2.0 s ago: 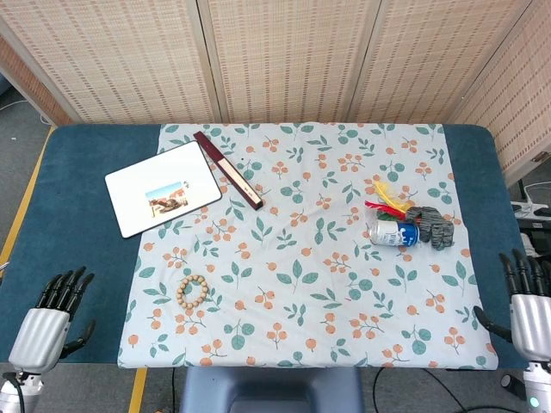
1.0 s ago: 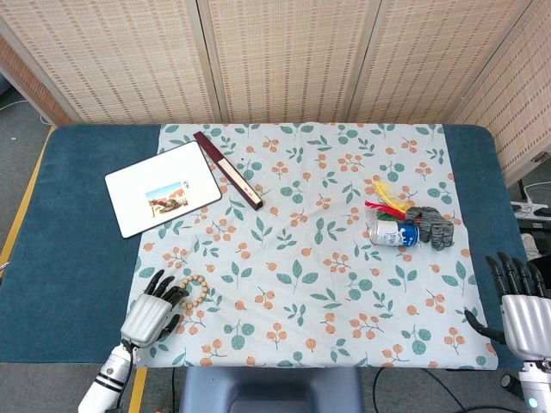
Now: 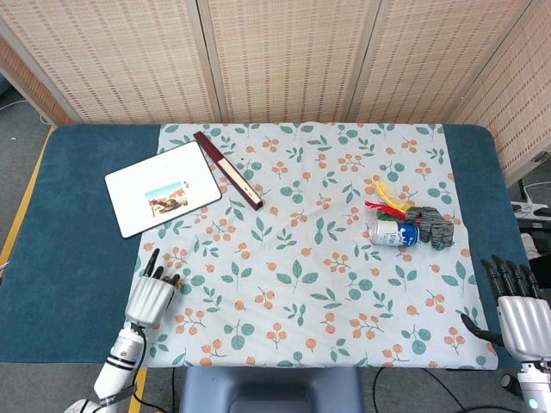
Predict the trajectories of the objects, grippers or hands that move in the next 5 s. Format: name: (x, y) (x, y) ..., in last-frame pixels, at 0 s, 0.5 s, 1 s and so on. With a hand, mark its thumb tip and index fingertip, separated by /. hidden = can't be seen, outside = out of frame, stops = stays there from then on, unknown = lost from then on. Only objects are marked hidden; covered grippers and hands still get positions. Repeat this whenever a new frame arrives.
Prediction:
wooden bead bracelet: (169, 285) (131, 232) (92, 217) (112, 213) (112, 201) (120, 212) (127, 231) (126, 233) (132, 235) (135, 235) (136, 238)
left robot hand: (175, 289)/(178, 276) (137, 231)/(133, 215) (91, 218)/(86, 201) (83, 197)/(110, 201) (81, 185)/(104, 188) (96, 188)/(125, 193) (115, 215)/(134, 210) (118, 219)/(136, 210) (120, 221)/(142, 214) (126, 222)/(145, 215) (134, 227)/(147, 217)

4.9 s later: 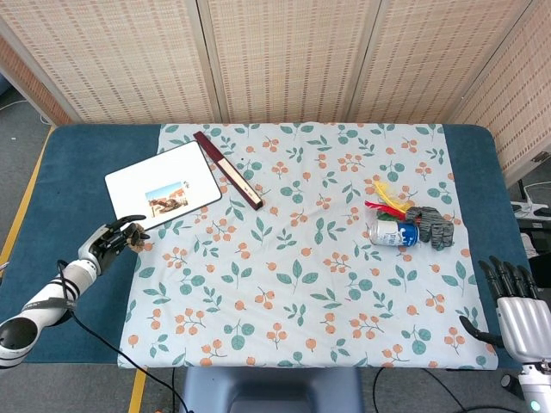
wooden bead bracelet: (135, 237) (138, 239) (141, 241) (145, 243) (146, 243) (145, 243) (146, 244) (153, 245) (164, 248) (167, 243) (160, 234)
left robot hand: (133, 226)/(146, 217) (135, 232)/(150, 218) (141, 235)/(156, 218) (145, 236)/(158, 218) (146, 237)/(159, 220) (145, 237)/(161, 224) (144, 237)/(162, 227) (149, 240)/(168, 226) (157, 249)/(177, 225) (160, 249)/(173, 222) (159, 241)/(159, 214)
right robot hand: (460, 317)/(480, 261) (463, 316)/(484, 260) (464, 315)/(486, 259) (465, 314)/(486, 259) (465, 315)/(486, 259) (465, 316)/(486, 260) (466, 317)/(488, 261) stops

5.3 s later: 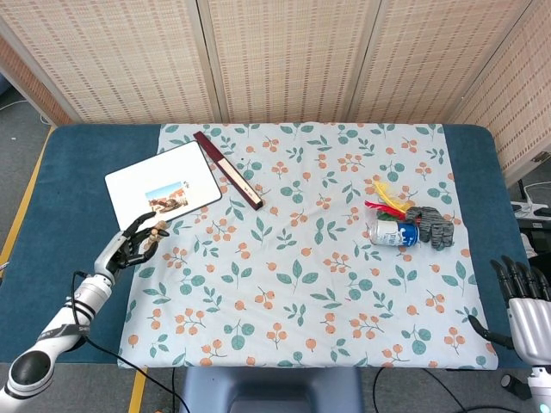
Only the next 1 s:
wooden bead bracelet: (155, 237) (170, 269) (204, 304)
left robot hand: (157, 244)/(155, 213) (170, 283)/(165, 246) (186, 336)/(193, 293)

